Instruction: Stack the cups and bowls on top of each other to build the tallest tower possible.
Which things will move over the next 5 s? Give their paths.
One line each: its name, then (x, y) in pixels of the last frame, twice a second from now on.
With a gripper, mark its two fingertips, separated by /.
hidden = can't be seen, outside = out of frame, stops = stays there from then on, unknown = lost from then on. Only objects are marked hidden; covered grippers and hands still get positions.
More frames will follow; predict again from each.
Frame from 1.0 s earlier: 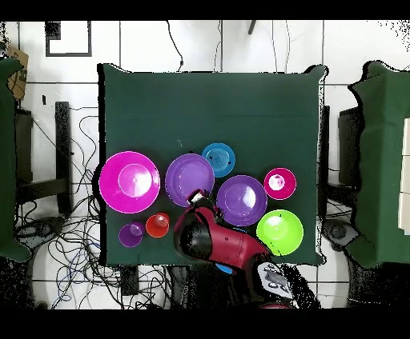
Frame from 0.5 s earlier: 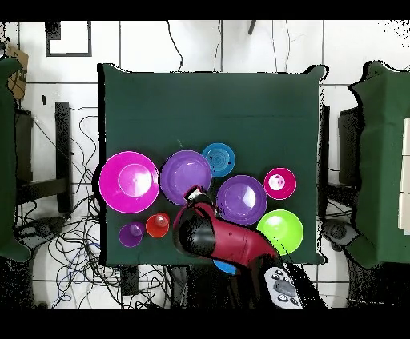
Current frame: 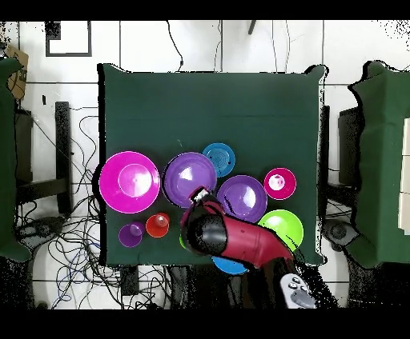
shallow purple bowl: (190, 180) (222, 164) (225, 148) (214, 148) (209, 157) (213, 156) (213, 155) (219, 154) (223, 152) (219, 146) (210, 145)
gripper: (212, 193)/(212, 193) (240, 180)/(240, 180) (246, 165)/(246, 165) (235, 162)/(235, 162) (230, 168)/(230, 168) (233, 169)/(233, 169) (235, 165)/(235, 165) (238, 165)/(238, 165) (241, 167)/(241, 167) (238, 160)/(238, 160) (229, 158)/(229, 158)

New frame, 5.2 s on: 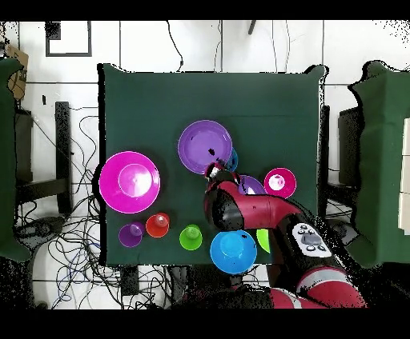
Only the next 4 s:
shallow purple bowl: (205, 147) (208, 149) (215, 150) (216, 158) (212, 164) (214, 163) (222, 154) (225, 149) (224, 146)
gripper: (223, 162)/(223, 162) (225, 164)/(225, 164) (232, 165)/(232, 165) (235, 171)/(235, 171) (232, 176)/(232, 176) (232, 176)/(232, 176) (241, 166)/(241, 166) (243, 162)/(243, 162) (234, 165)/(234, 165)

